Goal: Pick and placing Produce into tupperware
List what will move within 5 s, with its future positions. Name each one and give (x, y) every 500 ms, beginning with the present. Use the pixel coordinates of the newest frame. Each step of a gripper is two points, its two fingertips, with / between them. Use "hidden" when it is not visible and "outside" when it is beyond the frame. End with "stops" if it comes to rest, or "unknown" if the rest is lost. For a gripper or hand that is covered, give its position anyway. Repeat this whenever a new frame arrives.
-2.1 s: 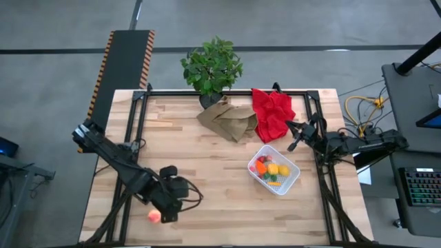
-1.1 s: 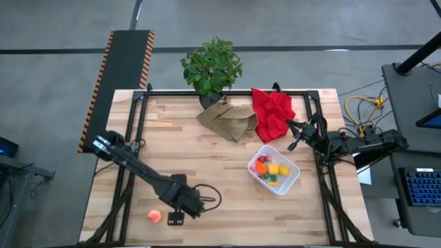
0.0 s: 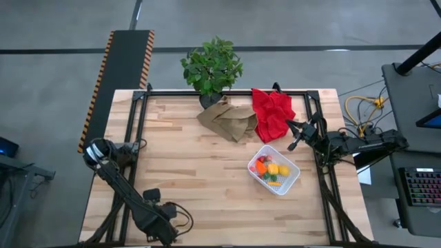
robot's left gripper: (154, 209)/(155, 227) (156, 210)/(156, 228) (155, 209)/(156, 227) (156, 211)/(156, 225) (159, 209)/(159, 222) (160, 208)/(161, 221) (157, 211)/(158, 224) (157, 212)/(158, 223) (180, 196)/(180, 206) (195, 193)/(194, 203) (240, 173)/(238, 183)

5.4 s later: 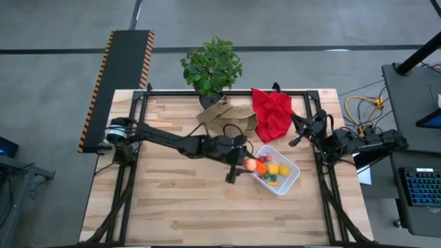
peach: (250, 164) (257, 165) (263, 165) (262, 167) (257, 169) stops
robot's left gripper: (256, 158)/(253, 169) (270, 159)/(268, 170) (272, 160)/(269, 170) (272, 158)/(269, 172) (263, 153)/(259, 167) (221, 164)/(221, 164) (210, 148)/(210, 148) (191, 140)/(191, 140) (182, 141)/(182, 141) (175, 143)/(175, 143) (175, 144)/(175, 144)
robot's right gripper: (290, 114)/(291, 114) (290, 114)/(290, 114) (290, 114)/(290, 114) (290, 114)/(290, 114) (290, 115)/(290, 115) (289, 116)/(289, 115) (289, 116)/(289, 116) (289, 116)/(289, 116) (288, 117)/(288, 117) (286, 118)/(286, 118) (278, 138)/(278, 138)

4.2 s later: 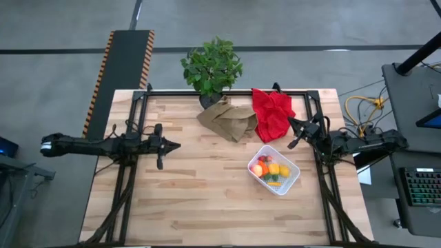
robot's right gripper: (287, 117)/(287, 117) (284, 122)/(284, 121) (280, 151)/(280, 151) (280, 146)/(280, 146) (279, 140)/(279, 140) stops

